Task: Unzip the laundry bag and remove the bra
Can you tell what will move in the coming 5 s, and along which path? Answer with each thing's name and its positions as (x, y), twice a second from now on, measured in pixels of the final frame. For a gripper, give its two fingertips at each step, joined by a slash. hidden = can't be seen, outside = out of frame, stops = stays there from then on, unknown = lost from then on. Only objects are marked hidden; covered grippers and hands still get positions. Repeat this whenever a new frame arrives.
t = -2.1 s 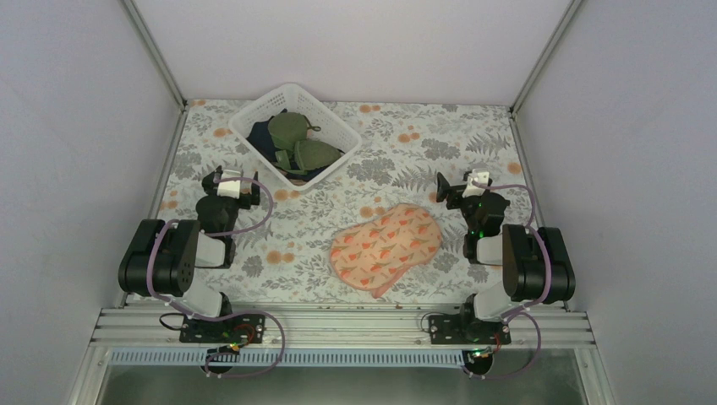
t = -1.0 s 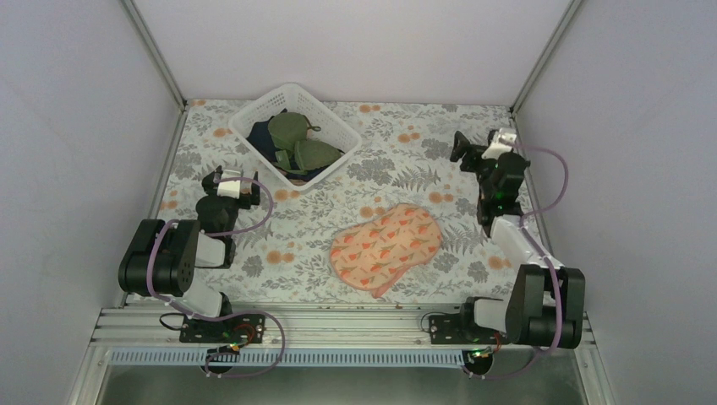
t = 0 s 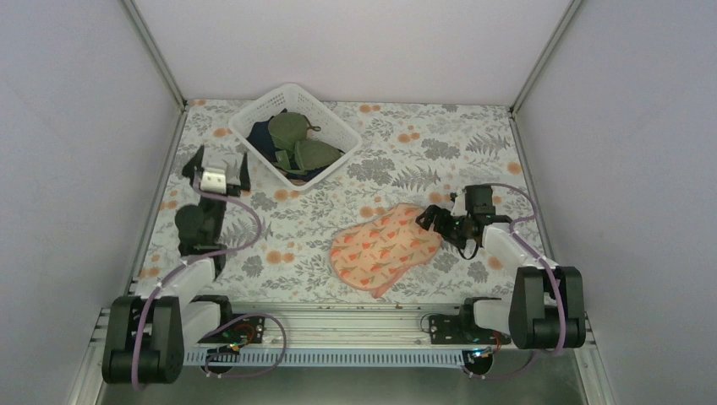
peach patterned laundry bag: (385, 248) (374, 247) (359, 237) (346, 224) (334, 213) (301, 179) (261, 147) (242, 153) (237, 152) (252, 173) (304, 232)
robot's left gripper: (204, 146)/(246, 153) (243, 119)/(275, 142) (283, 161)/(298, 195) (309, 200)/(310, 239) (313, 210)/(314, 220) (295, 177)/(296, 177) (237, 145)/(237, 144) (230, 148)/(230, 147) (227, 147)/(227, 146) (222, 167)/(232, 146) (240, 162)/(268, 192)
robot's right gripper: (417, 220)/(441, 234) (412, 225)/(413, 225) (378, 180)/(379, 179) (358, 184)/(358, 183) (352, 174)/(352, 173) (353, 164)/(372, 131) (314, 205)/(333, 167) (285, 189)/(296, 167) (281, 182)/(285, 172) (304, 162)/(304, 161) (324, 195)/(324, 194)

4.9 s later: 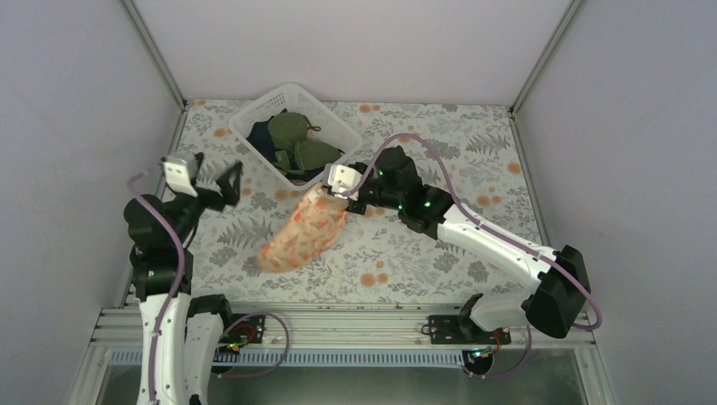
peach patterned laundry bag: (305, 229) (300, 239) (299, 237) (293, 224) (277, 185) (260, 141) (262, 138) (263, 141) stops
robot's left gripper: (204, 154)/(241, 163) (297, 195)/(307, 232) (308, 214)/(312, 229) (304, 211)/(305, 213) (280, 163)/(281, 165) (277, 160)/(278, 160) (280, 161)/(281, 162) (282, 163)/(282, 163) stops
robot's right gripper: (323, 184)/(323, 183) (325, 200)/(325, 199) (326, 204)/(326, 203) (333, 208)/(338, 190) (329, 203)/(338, 188) (311, 193)/(320, 174) (298, 186)/(306, 164) (293, 178)/(299, 168) (297, 177)/(303, 168) (301, 179)/(305, 174) (305, 179)/(305, 178)

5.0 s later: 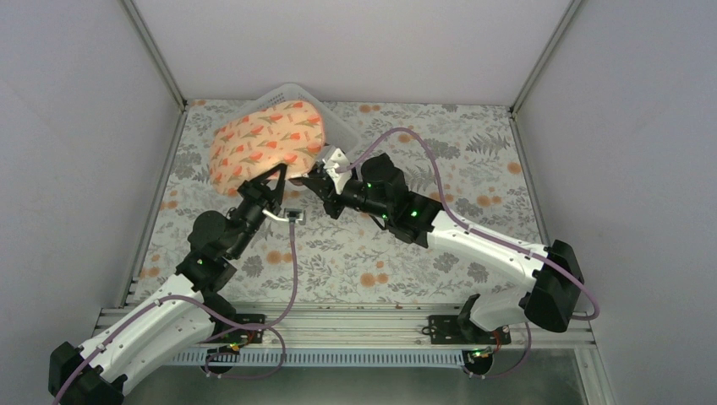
peach patterned laundry bag: (267, 144) (276, 158) (292, 188) (306, 229) (306, 229) (307, 229) (309, 224) (311, 221) (323, 226) (320, 227) (322, 218)
robot's left gripper: (284, 165)/(284, 166) (288, 171)/(288, 172) (300, 194)/(300, 195) (309, 216)/(310, 218) (307, 203)/(318, 231) (315, 198)/(319, 211) (316, 206)/(317, 207) (312, 200)/(313, 202) (303, 199)/(307, 207) (307, 190)/(316, 216) (316, 195)/(319, 202)
robot's right gripper: (304, 179)/(304, 178) (316, 178)/(317, 178) (336, 182)/(337, 182) (334, 208)/(334, 208) (328, 214)/(328, 213) (327, 216)/(327, 216) (329, 212)/(330, 212) (360, 199)/(360, 198) (348, 209)/(348, 208) (333, 204)/(333, 204) (325, 205)/(326, 205)

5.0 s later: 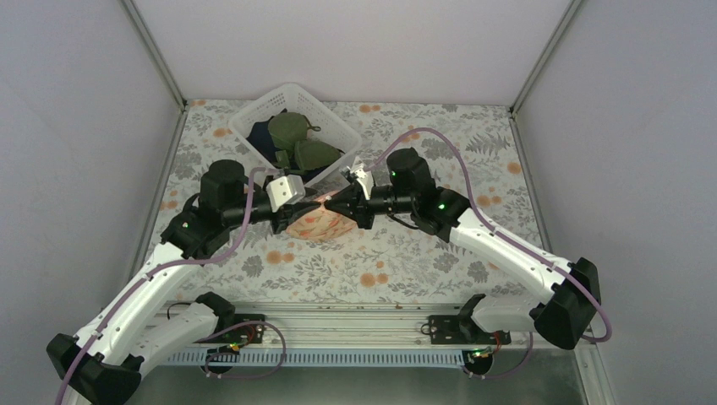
peach patterned laundry bag: (322, 218) (324, 217) (330, 218) (325, 228) (319, 228) (307, 198) (304, 186) (307, 186) (320, 202) (333, 219) (329, 228)
robot's left gripper: (316, 193)/(319, 204) (314, 199)/(314, 200) (311, 202)/(311, 203) (307, 207)/(311, 221) (313, 205)/(318, 228) (311, 203)/(311, 205) (302, 202)/(302, 203) (303, 206)/(303, 207) (306, 212)/(306, 214) (311, 225)/(311, 226) (298, 219)/(306, 251)
robot's right gripper: (325, 205)/(326, 205) (328, 206)/(328, 205) (354, 204)/(354, 204) (345, 215)/(345, 214) (329, 218)/(329, 217) (326, 217)/(326, 216) (316, 221)/(317, 221) (338, 208)/(339, 207) (367, 207)/(367, 206) (376, 209)/(377, 209) (358, 214)/(358, 213)

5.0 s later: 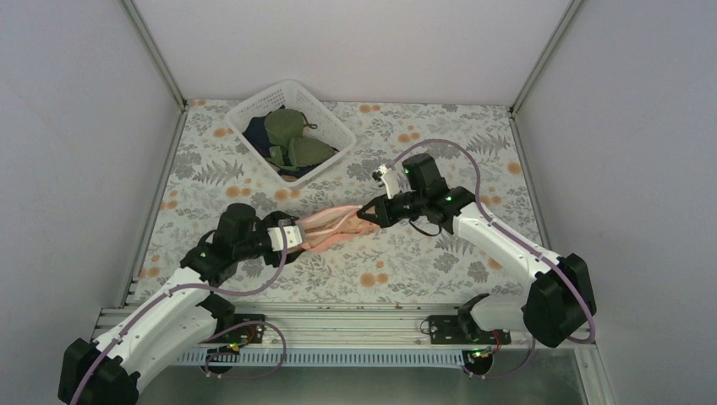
peach patterned laundry bag: (329, 227) (322, 235) (319, 237) (317, 236) (322, 233) (326, 234) (314, 244) (310, 249) (308, 245) (315, 240) (320, 236)
robot's left gripper: (297, 219)/(306, 248) (320, 203)/(330, 241) (339, 195)/(353, 228) (345, 211)/(347, 218) (341, 216)/(341, 217) (329, 217)/(329, 219) (319, 224)/(323, 244) (339, 222)/(344, 256) (345, 224)/(346, 225) (341, 228)/(341, 229) (337, 231)/(338, 232)
robot's right gripper: (359, 214)/(359, 214) (354, 214)/(355, 214) (353, 212)/(353, 212) (353, 213)/(353, 213) (372, 205)/(372, 205) (386, 208)/(386, 208) (366, 224)/(366, 224) (354, 220)/(354, 220) (350, 222)/(351, 222) (376, 218)/(376, 218) (373, 231)/(374, 231)

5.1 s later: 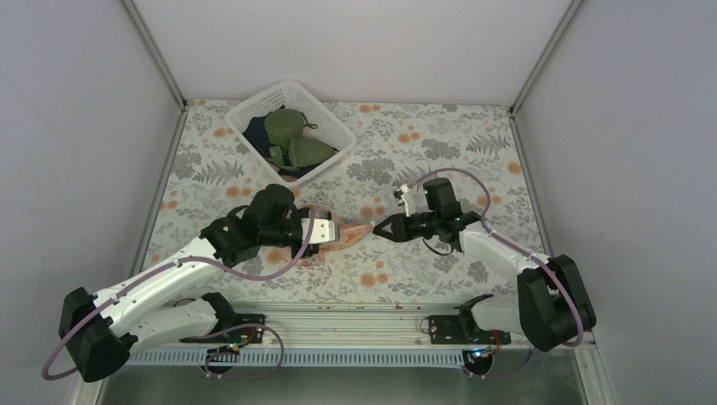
robot's left gripper: (337, 235)/(337, 236) (342, 268)/(342, 269) (355, 258)/(343, 296) (268, 177)/(296, 188) (251, 241)/(268, 223) (252, 243)/(267, 225) (251, 243)/(267, 225) (252, 244)/(268, 227) (273, 243)/(289, 232) (283, 237)/(295, 232) (294, 233)/(295, 233)
robot's right gripper: (374, 230)/(377, 230) (382, 202)/(398, 201) (375, 206)/(391, 203) (335, 213)/(354, 205) (287, 251)/(301, 238) (295, 244)/(307, 231) (303, 245)/(305, 242) (300, 240)/(301, 239) (304, 229)/(305, 228) (301, 226)/(302, 226) (302, 225)/(306, 222)

